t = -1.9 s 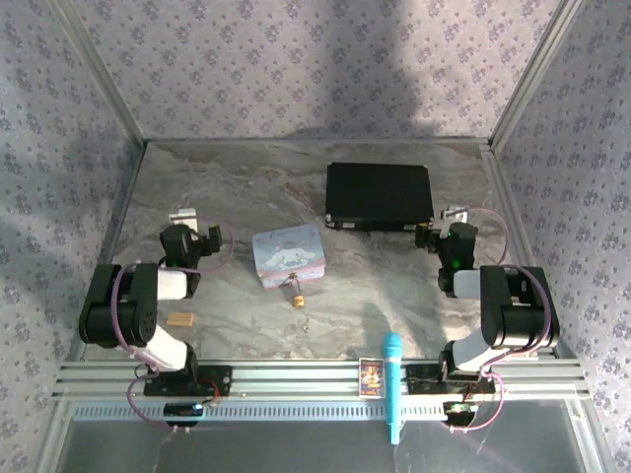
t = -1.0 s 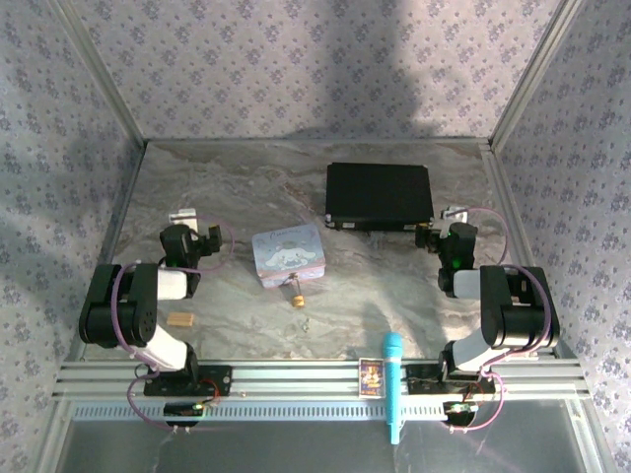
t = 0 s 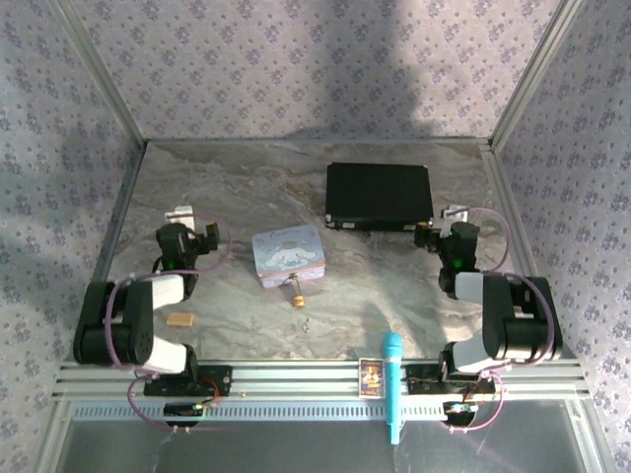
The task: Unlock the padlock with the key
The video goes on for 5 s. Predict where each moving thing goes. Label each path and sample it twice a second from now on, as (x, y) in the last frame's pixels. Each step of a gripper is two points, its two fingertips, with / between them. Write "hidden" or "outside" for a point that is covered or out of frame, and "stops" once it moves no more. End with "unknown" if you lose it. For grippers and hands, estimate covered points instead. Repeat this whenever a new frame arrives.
small silver key: (306, 324) (306, 324) (306, 324) hidden hidden hidden hidden hidden (306, 321) (307, 318) (304, 300)
robot's left gripper: (174, 229)/(208, 225) (163, 218)/(195, 204) (235, 256)/(258, 241) (261, 304)/(285, 293) (258, 306)/(282, 294) (257, 309)/(280, 296) (262, 313)/(279, 301) (284, 314)/(296, 297) (302, 307)/(308, 299) (303, 303)/(303, 303) (302, 287)/(302, 287)
robot's right gripper: (425, 224)/(458, 226) (430, 202)/(463, 210) (356, 257)/(382, 259) (316, 321)/(335, 317) (299, 326)/(312, 323) (307, 330)/(315, 328) (313, 328)/(313, 328) (313, 319)/(314, 319) (306, 322)/(307, 322) (309, 318)/(309, 318) (304, 297)/(323, 292)

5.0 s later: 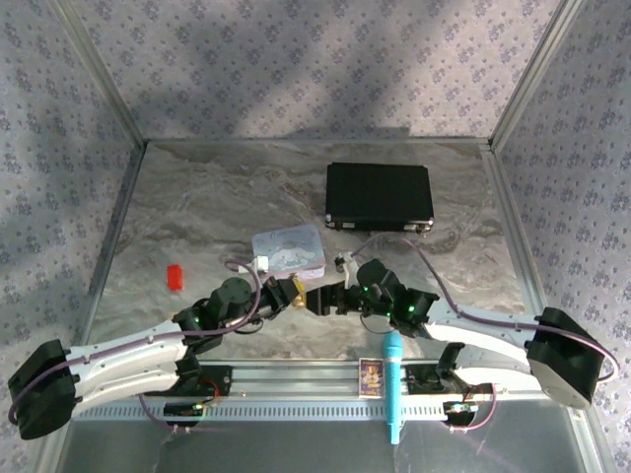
small silver key: (304, 300) (298, 284) (296, 282) (295, 283) (300, 285) (326, 291) (331, 293) (329, 295) (322, 299) (315, 304) (312, 301)
robot's left gripper: (302, 286)/(302, 286) (292, 272)/(292, 272) (291, 270)/(291, 270) (290, 269)/(290, 269) (271, 280)/(291, 264) (278, 293)/(304, 286) (289, 296)/(308, 291) (298, 293)/(302, 291) (297, 294)/(299, 293) (300, 286)/(301, 284) (300, 284)/(301, 283)
robot's right gripper: (304, 297)/(323, 291) (300, 281)/(305, 281) (294, 285)/(296, 286) (293, 286)/(293, 286) (309, 289)/(309, 289) (333, 299)/(333, 299) (334, 299)/(334, 299) (331, 302)/(332, 302) (324, 306)/(324, 306) (318, 309)/(319, 309) (313, 305)/(313, 305)

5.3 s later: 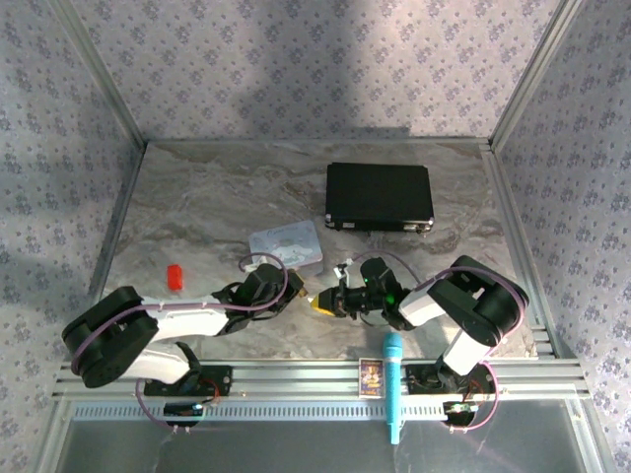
small silver key: (311, 300) (309, 297) (307, 294) (308, 289) (312, 289) (312, 292) (310, 297) (308, 301) (307, 297) (306, 291) (307, 281)
robot's left gripper: (300, 283)/(301, 282) (298, 280)/(300, 278) (297, 278)/(298, 276) (302, 272)/(303, 271) (302, 277)/(303, 276) (300, 286)/(302, 284) (284, 294)/(297, 286) (297, 286)/(306, 283) (305, 288)/(305, 288) (299, 281)/(299, 281) (304, 271)/(304, 271)
robot's right gripper: (313, 304)/(313, 304) (310, 301)/(310, 301) (308, 300)/(308, 300) (308, 295)/(308, 295) (315, 297)/(315, 297) (318, 304)/(318, 305) (318, 311)/(318, 311) (310, 307)/(310, 308) (305, 305)/(305, 305) (313, 287)/(332, 293) (346, 273)/(382, 276)

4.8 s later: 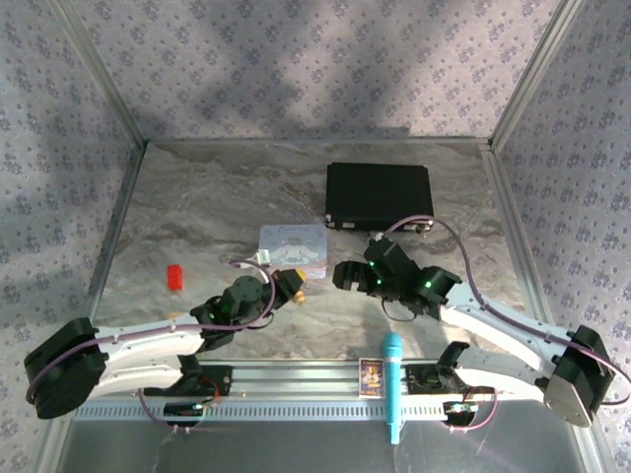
small silver key: (306, 284) (311, 275) (318, 269) (322, 265) (324, 264) (326, 266) (327, 272) (327, 277) (326, 279) (325, 281) (327, 284)
robot's left gripper: (303, 274)/(303, 274) (309, 265)/(309, 265) (317, 260)/(317, 260) (322, 253)/(322, 253) (325, 250)/(325, 250) (318, 261)/(322, 249) (278, 282)/(296, 273) (272, 291)/(291, 286) (285, 289)/(301, 285) (291, 287)/(300, 284) (301, 287)/(304, 286)
robot's right gripper: (339, 275)/(371, 281) (345, 272)/(365, 280) (325, 266)/(331, 270) (322, 265)/(326, 269) (324, 265)/(325, 265) (329, 267)/(329, 267) (336, 276)/(336, 276) (331, 280)/(331, 280) (330, 283)/(330, 283) (330, 284)/(330, 284) (333, 289)/(333, 289)

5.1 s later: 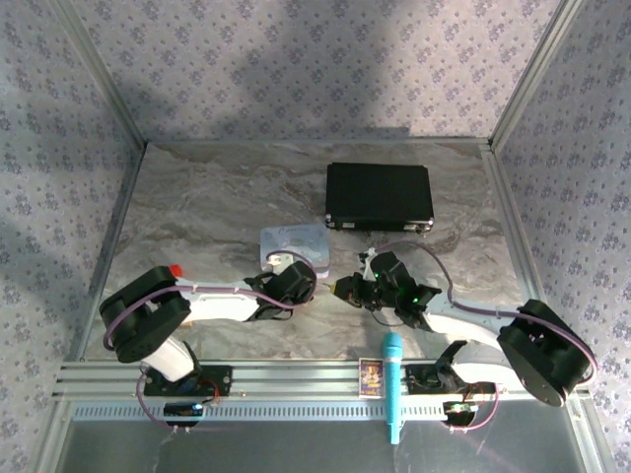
brass padlock: (305, 294) (307, 293) (308, 290) (306, 288) (306, 286) (307, 284) (308, 282) (312, 279) (314, 281) (316, 286) (318, 292)
small silver key: (327, 285) (325, 299) (321, 298) (317, 296) (316, 293) (316, 292) (317, 290) (322, 288) stops
robot's left gripper: (302, 287)/(304, 286) (308, 284)/(310, 283) (306, 282)/(307, 281) (300, 281)/(301, 279) (300, 280)/(301, 278) (301, 279)/(301, 277) (304, 275)/(305, 273) (308, 271)/(309, 270) (311, 272)/(311, 271) (315, 278)/(315, 276) (316, 287)/(317, 285)
robot's right gripper: (332, 290)/(333, 290) (328, 303)/(329, 303) (326, 300)/(326, 300) (322, 299)/(322, 300) (319, 297)/(319, 297) (318, 297)/(318, 297) (319, 294)/(319, 295) (324, 291)/(324, 291) (326, 291)/(326, 291) (328, 287)/(328, 287) (328, 283)/(328, 284)

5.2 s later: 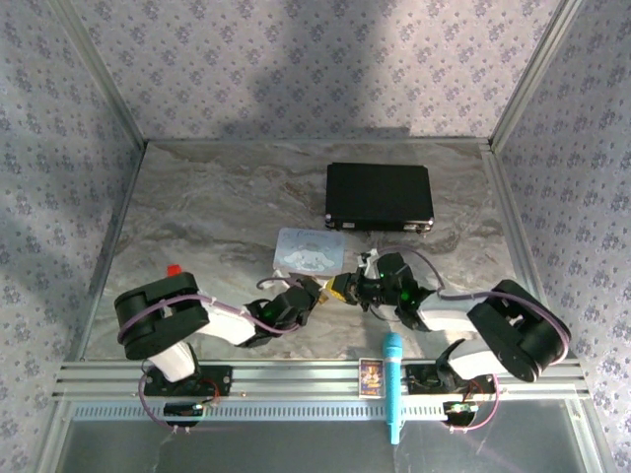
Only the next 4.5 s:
small silver key: (323, 287) (331, 282) (332, 277) (332, 273) (327, 275) (320, 278) (315, 281) (312, 284) (306, 286) (302, 287)
robot's left gripper: (318, 287)/(319, 285) (311, 298)/(316, 292) (299, 303)/(309, 291) (300, 284)/(308, 276) (314, 279)/(319, 272) (310, 284)/(315, 274) (307, 279)/(309, 275) (303, 281)/(306, 275) (302, 284)/(304, 279) (298, 282)/(298, 282)
robot's right gripper: (328, 286)/(328, 286) (340, 290)/(340, 290) (342, 275)/(342, 275) (335, 272)/(336, 272) (328, 279)/(329, 279) (323, 277)/(324, 277) (317, 285)/(317, 285) (313, 286)/(313, 287) (311, 287)/(312, 287) (306, 287)/(306, 287)

